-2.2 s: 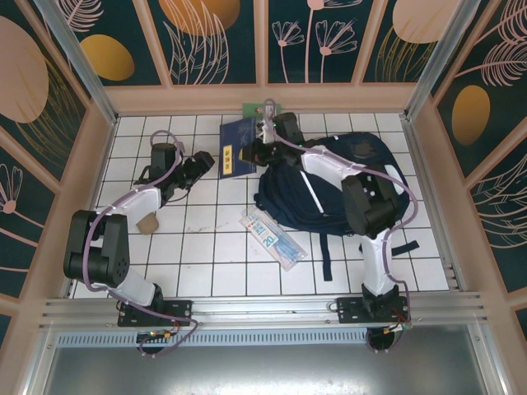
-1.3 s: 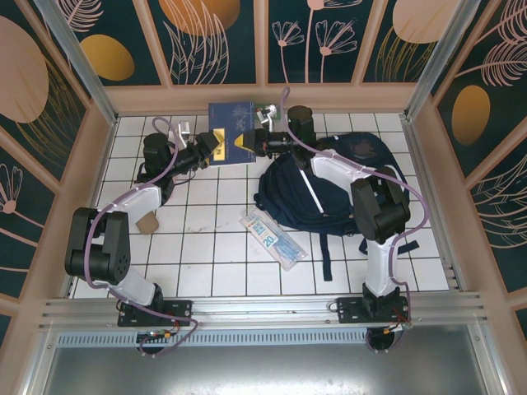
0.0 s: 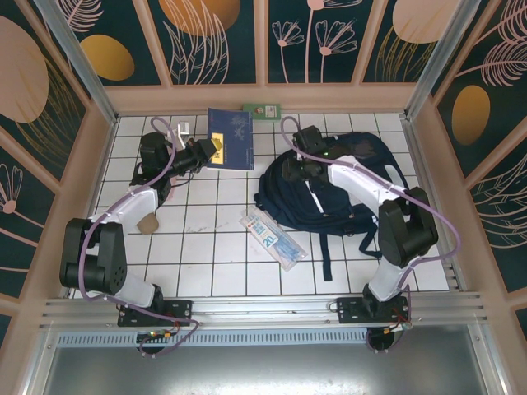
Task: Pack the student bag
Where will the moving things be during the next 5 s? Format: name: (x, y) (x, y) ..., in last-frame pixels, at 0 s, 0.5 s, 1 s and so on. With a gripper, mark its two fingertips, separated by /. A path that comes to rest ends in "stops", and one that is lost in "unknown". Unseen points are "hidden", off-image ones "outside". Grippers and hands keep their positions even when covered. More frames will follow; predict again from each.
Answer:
dark blue book with yellow label: (230, 139) (230, 146) (261, 152) (292, 159) (317, 165) hidden hidden hidden hidden hidden hidden
navy backpack: (333, 186) (333, 186) (333, 183) (334, 180) (334, 177) (335, 175) (336, 175) (336, 175) (337, 176) (337, 180) (338, 184)
robot's left gripper: (219, 146)/(219, 145) (219, 152)/(220, 151) (227, 164)/(227, 163) (262, 175)/(262, 174) (316, 166)/(317, 165) (338, 177)/(349, 171) (322, 178)/(340, 170) (326, 184)/(334, 181) (337, 184)/(347, 179) (294, 178)/(310, 170) (235, 165)/(256, 153)
robot's right gripper: (289, 172)/(304, 171) (288, 187)/(299, 184) (296, 172)/(297, 172) (321, 138)/(322, 138) (324, 138)/(325, 138) (329, 136)/(329, 136) (331, 138)/(332, 138) (331, 140)/(331, 140) (332, 140)/(332, 140) (328, 148)/(328, 148) (310, 162)/(319, 165)

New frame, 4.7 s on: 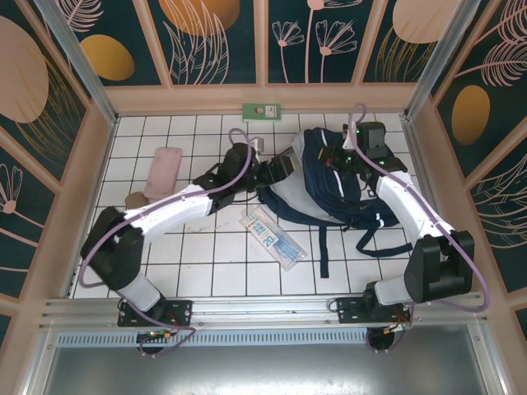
navy backpack: (338, 182) (338, 185) (338, 185) (338, 185) (338, 185) (338, 185) (339, 188) (341, 193) stops
robot's left gripper: (272, 173)/(291, 165) (214, 161)/(235, 147) (192, 158)/(214, 142) (181, 162)/(203, 144) (172, 176)/(193, 157) (166, 187)/(185, 166) (166, 186)/(186, 167) (200, 165)/(217, 152) (235, 118)/(245, 108) (247, 111)/(253, 99) (241, 114)/(245, 102)
robot's right gripper: (322, 155)/(322, 155) (302, 153)/(312, 156) (286, 121)/(294, 126) (287, 120)/(291, 125) (280, 117)/(282, 121) (279, 119)/(279, 120) (273, 129)/(273, 130) (275, 121)/(275, 121) (297, 121)/(300, 122) (318, 132)/(319, 133) (322, 151)/(323, 151)

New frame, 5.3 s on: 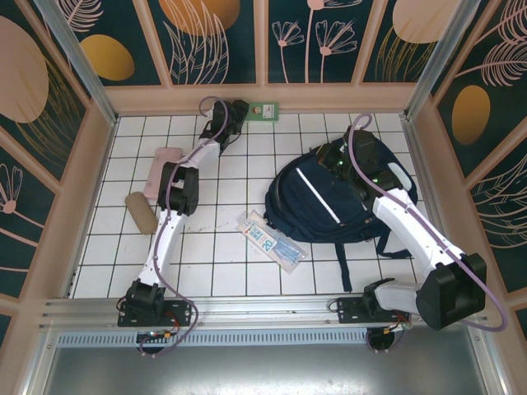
robot's left gripper: (238, 118)/(243, 106) (228, 134)/(234, 121) (229, 118)/(235, 109) (233, 117)/(238, 109) (234, 118)/(238, 109) (234, 119)/(238, 109) (238, 119)/(242, 110) (240, 120)/(241, 116) (245, 144)/(248, 139) (238, 132)/(242, 124) (237, 125)/(241, 116)
robot's right gripper: (322, 150)/(323, 151) (318, 153)/(319, 153) (314, 156)/(315, 157) (301, 154)/(309, 158) (280, 104)/(287, 109) (285, 112)/(288, 118) (279, 113)/(280, 117) (278, 116)/(278, 116) (265, 134)/(265, 135) (274, 130)/(277, 135) (289, 114)/(293, 120)

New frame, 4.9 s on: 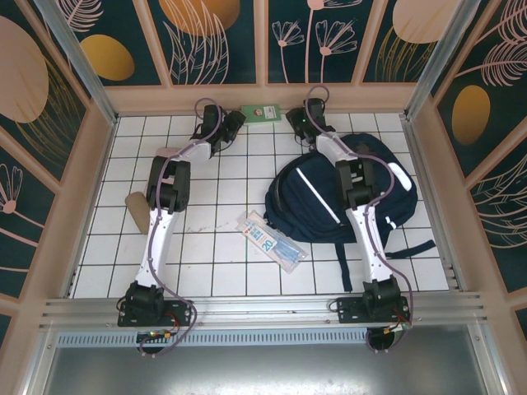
small green notebook: (260, 114) (261, 114) (261, 114) (257, 118) (251, 139) (248, 149) (245, 155) (242, 160) stops
robot's left gripper: (237, 127)/(241, 118) (239, 122)/(243, 113) (241, 121)/(245, 112) (239, 126)/(243, 118) (241, 151)/(246, 143) (232, 173)/(239, 163) (223, 173)/(234, 165) (218, 179)/(228, 168) (220, 179)/(229, 167) (223, 177)/(231, 165) (224, 172)/(229, 162)
robot's right gripper: (289, 115)/(293, 122) (285, 110)/(288, 116) (278, 112)/(281, 116) (276, 118)/(277, 119) (272, 129)/(273, 130) (249, 150)/(255, 153) (275, 144)/(288, 146) (261, 150)/(275, 152) (254, 142)/(267, 143) (248, 155)/(255, 155) (251, 156)/(258, 157)

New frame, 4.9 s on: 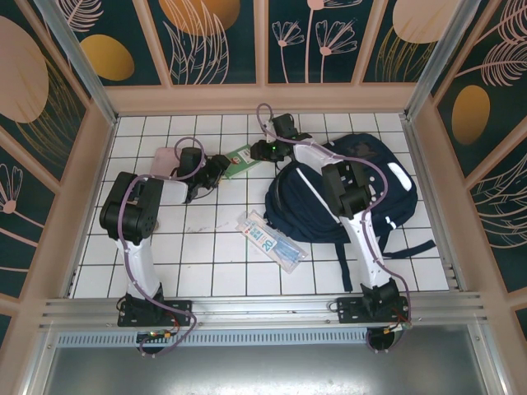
navy backpack: (341, 193) (341, 193) (341, 193) (341, 193) (341, 193) (341, 193) (340, 190) (338, 184) (338, 180) stops
small green notebook: (240, 161) (245, 159) (243, 159) (241, 157) (237, 154) (233, 150) (240, 152) (262, 162) hidden hidden hidden
robot's left gripper: (224, 173)/(230, 163) (227, 169)/(230, 160) (239, 166)/(239, 156) (236, 164)/(238, 162) (235, 157)/(236, 154) (231, 158)/(232, 156) (229, 164)/(231, 161) (251, 173)/(252, 170) (309, 173)/(311, 170) (347, 176)/(351, 173) (330, 179)/(349, 172)
robot's right gripper: (251, 156)/(258, 157) (254, 155)/(262, 156) (252, 157)/(259, 158) (252, 157)/(262, 159) (275, 149)/(288, 148) (289, 204)/(305, 197) (306, 203)/(307, 203) (325, 156)/(326, 156) (326, 151)/(327, 151) (329, 149)/(330, 149) (333, 146)/(334, 146)

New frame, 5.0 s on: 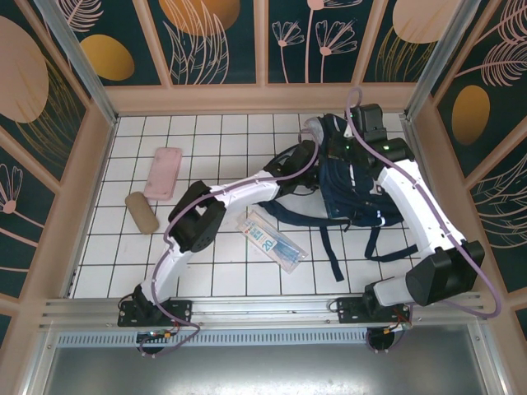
navy backpack: (338, 178) (335, 181) (334, 183) (333, 185) stops
pink pencil case: (163, 174) (163, 174) (163, 174) (163, 174) (163, 174) (171, 176) (186, 181) (195, 182) (197, 180) (198, 177) (199, 174)
robot's left gripper: (330, 179)/(349, 172) (297, 183)/(318, 177) (281, 189)/(294, 184) (204, 176)/(221, 166) (156, 171)/(176, 160) (174, 179)/(190, 165) (184, 182)/(200, 167) (177, 199)/(192, 184) (184, 193)/(195, 180) (192, 190)/(200, 176) (191, 185)/(197, 172)
robot's right gripper: (333, 146)/(334, 146) (330, 150)/(331, 151) (327, 153)/(327, 153) (316, 162)/(316, 162) (294, 165)/(305, 165) (263, 170)/(274, 170) (228, 175)/(238, 176) (205, 181)/(215, 181) (203, 183)/(209, 183) (209, 176)/(215, 177) (210, 174)/(216, 176)

